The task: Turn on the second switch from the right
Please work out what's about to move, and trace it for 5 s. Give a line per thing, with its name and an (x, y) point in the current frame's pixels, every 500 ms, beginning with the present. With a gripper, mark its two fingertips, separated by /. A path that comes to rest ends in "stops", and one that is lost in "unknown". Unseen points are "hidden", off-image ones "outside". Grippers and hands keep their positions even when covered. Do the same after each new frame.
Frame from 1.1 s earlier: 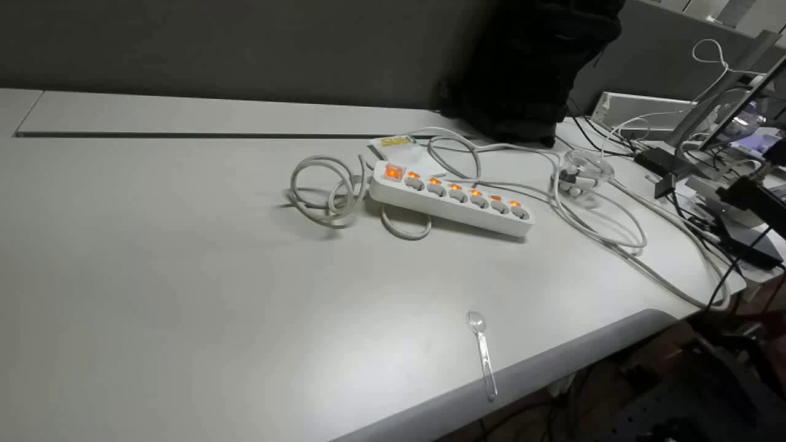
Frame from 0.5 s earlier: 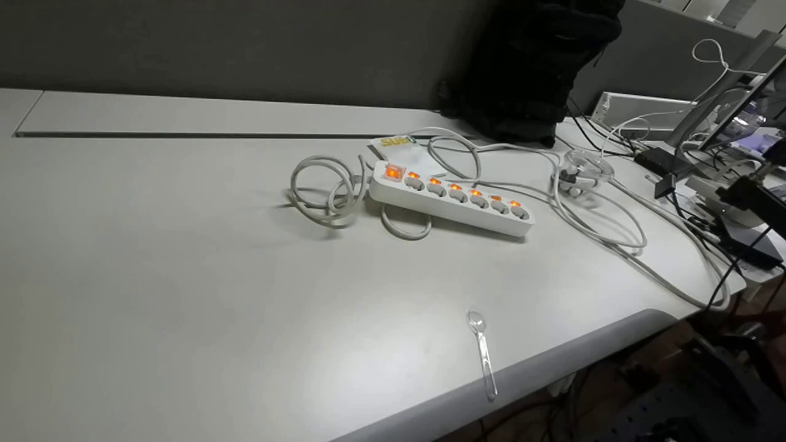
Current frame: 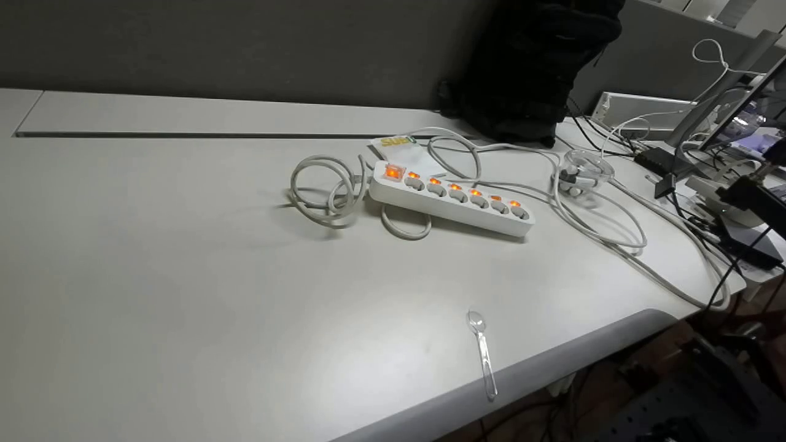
gripper: outside outside (615, 75)/(577, 66) (595, 137)/(593, 136) (585, 140)/(584, 140) (583, 145)/(582, 145) (569, 172)/(568, 172) (553, 179)/(552, 178) (540, 187)/(540, 187) (521, 188)/(521, 188) (511, 189)/(510, 189)

